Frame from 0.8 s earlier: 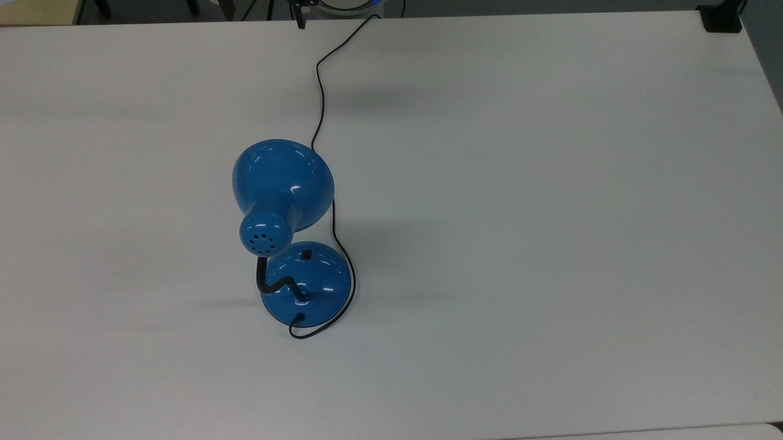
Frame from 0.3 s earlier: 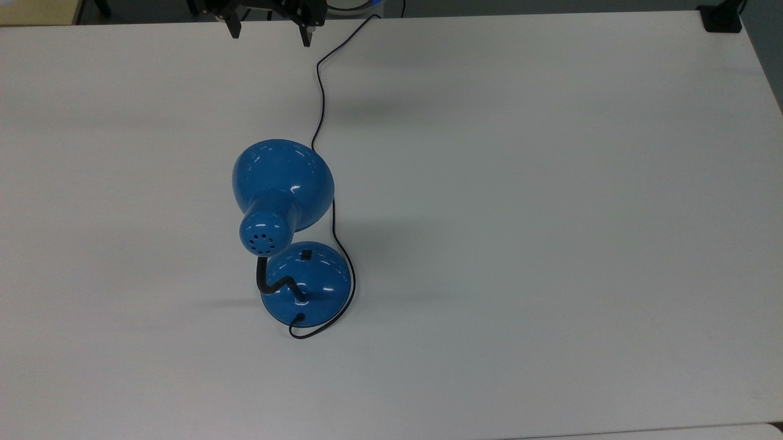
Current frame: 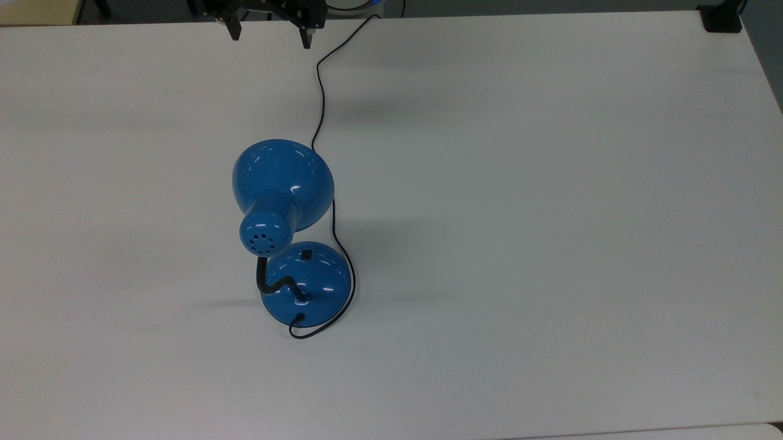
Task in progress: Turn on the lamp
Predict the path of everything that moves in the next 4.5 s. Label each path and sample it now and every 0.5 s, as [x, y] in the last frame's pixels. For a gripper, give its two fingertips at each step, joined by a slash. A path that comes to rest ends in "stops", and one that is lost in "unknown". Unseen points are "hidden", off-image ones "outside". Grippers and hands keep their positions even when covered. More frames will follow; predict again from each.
black robot gripper: [235, 39]/[307, 48] [243, 44]/[304, 45] [275, 101]/[290, 101] [284, 179]/[289, 179] [291, 228]/[295, 228] [298, 251]/[303, 251] [306, 261]/[311, 261] [311, 268]/[316, 268] [312, 221]/[317, 221] [309, 103]/[320, 103]

